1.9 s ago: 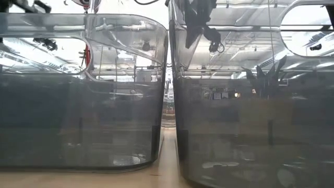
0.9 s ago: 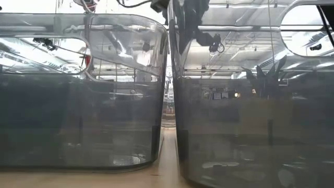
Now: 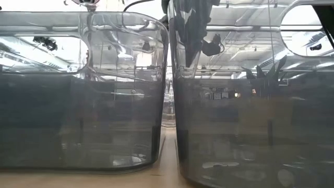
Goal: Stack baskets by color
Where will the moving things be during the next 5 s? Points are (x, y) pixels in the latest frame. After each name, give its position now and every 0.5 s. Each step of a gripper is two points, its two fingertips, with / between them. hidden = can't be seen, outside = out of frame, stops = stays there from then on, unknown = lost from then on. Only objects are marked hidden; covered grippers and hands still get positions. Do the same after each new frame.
clear plastic basket: (137, 51) (138, 62) (140, 72) (141, 83) (141, 86) stops
robot's right gripper: (183, 65)/(184, 65) (186, 65)/(187, 66) (182, 63)/(189, 67) (175, 61)/(183, 67) (175, 58)/(186, 66) (186, 69)/(195, 72) (202, 82)/(209, 82) (204, 92)/(210, 92) (205, 101)/(211, 101) (209, 103)/(211, 103) (208, 99)/(209, 100)

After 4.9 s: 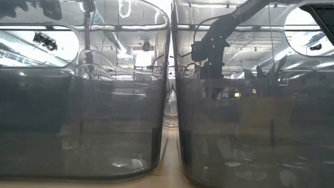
clear plastic basket: (141, 86) (141, 86) (141, 86) (140, 86) (140, 86) (144, 86) (149, 86) (152, 86) stops
clear plastic basket: (168, 103) (161, 89) (154, 73) (149, 53) (146, 39) (148, 50) (150, 61) (152, 70) (152, 74) stops
clear plastic basket: (140, 99) (140, 99) (140, 99) (139, 99) (140, 99) (144, 99) (149, 100) (151, 100) stops
robot's left gripper: outside outside outside outside outside outside outside outside outside (66, 1)/outside (77, 23)/(76, 21)
robot's right gripper: (210, 102)/(210, 102) (203, 87)/(203, 87) (193, 67)/(194, 67) (177, 44)/(177, 44) (173, 49)/(173, 49) (181, 59)/(181, 60) (183, 59)/(183, 60) (184, 57)/(185, 59) (186, 39)/(188, 42) (184, 29)/(186, 30) (195, 41)/(196, 42)

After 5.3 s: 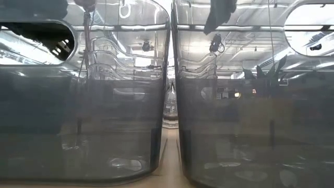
smoky gray plastic basket: (69, 90) (69, 90) (69, 90) (69, 90) (69, 90) (69, 90) (70, 91) (73, 94) (73, 58) (65, 31) (46, 34)
smoky gray plastic basket: (23, 104) (23, 104) (23, 104) (23, 104) (23, 104) (23, 104) (23, 105) (21, 105) (19, 107) (19, 107) (15, 107)
robot's left gripper: (77, 35)/(73, 30) (68, 28)/(57, 15) (69, 12)/outside (69, 22)/(54, 1) (61, 26)/outside (84, 50)/(57, 13) (85, 105)/(69, 102) (77, 115)/(75, 115) (68, 76)/(68, 76) outside outside
robot's right gripper: (204, 34)/(204, 35) (207, 34)/(207, 35) outside (195, 0)/(195, 4) (206, 4)/(206, 8) (213, 3)/(213, 8) (216, 7)/(216, 11) (217, 7)/(216, 11) (217, 8)/(216, 12) (217, 13)/(217, 16) (218, 11)/(218, 14)

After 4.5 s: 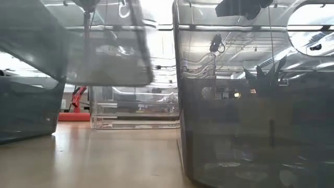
smoky gray plastic basket: (65, 31) (46, 34) (26, 37) (10, 45) (6, 75) (9, 79) (13, 77) stops
smoky gray plastic basket: (19, 107) (15, 107) (12, 107) (9, 107) (5, 107) (8, 104) (11, 101) stops
robot's left gripper: outside outside outside outside outside outside outside (122, 4)/outside (168, 35)/(183, 19) outside outside
robot's right gripper: (217, 13)/(217, 16) (218, 11)/(218, 14) (218, 10)/(218, 14) (218, 10)/(218, 14) (218, 10)/(218, 14) (219, 10)/(218, 13) (219, 9)/(218, 12) (220, 10)/(220, 14) (232, 25)/(231, 28) (237, 24)/(236, 28) (247, 27)/(246, 30)

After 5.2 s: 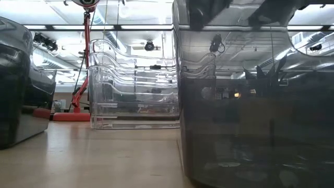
smoky gray plastic basket: (265, 91) (263, 91) (216, 70) (140, 36) (65, 4) (37, 8) (10, 23) (10, 47) (10, 59) stops
robot's left gripper: (313, 16)/outside (286, 72)/(320, 52) (268, 56)/(269, 55) outside outside outside outside outside outside outside outside
robot's right gripper: (250, 23)/(249, 26) (251, 21)/(250, 25) (251, 21)/(250, 24) (251, 20)/(250, 24) (250, 19)/(249, 23) (249, 18)/(249, 22) (249, 18)/(248, 22) (249, 18)/(248, 22) (249, 18)/(248, 22) (249, 28)/(249, 30) (258, 33)/(258, 33)

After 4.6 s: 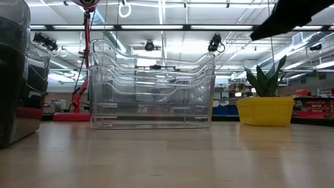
robot's left gripper: outside outside (105, 12)/(104, 12) (111, 37)/(111, 37) (100, 36)/(100, 36) (94, 43)/(94, 42) (87, 48)/(87, 48) (82, 45)/(82, 44) (83, 45)/(82, 45) (82, 34)/(82, 34) (82, 38)/(82, 38)
robot's right gripper: (251, 37)/(251, 38) (259, 31)/(259, 31) (261, 42)/(261, 42) (262, 35)/(262, 35) (261, 32)/(261, 32) (247, 39)/(247, 39) (243, 43)/(243, 44) (242, 46)/(242, 46) (244, 54)/(244, 54) stops

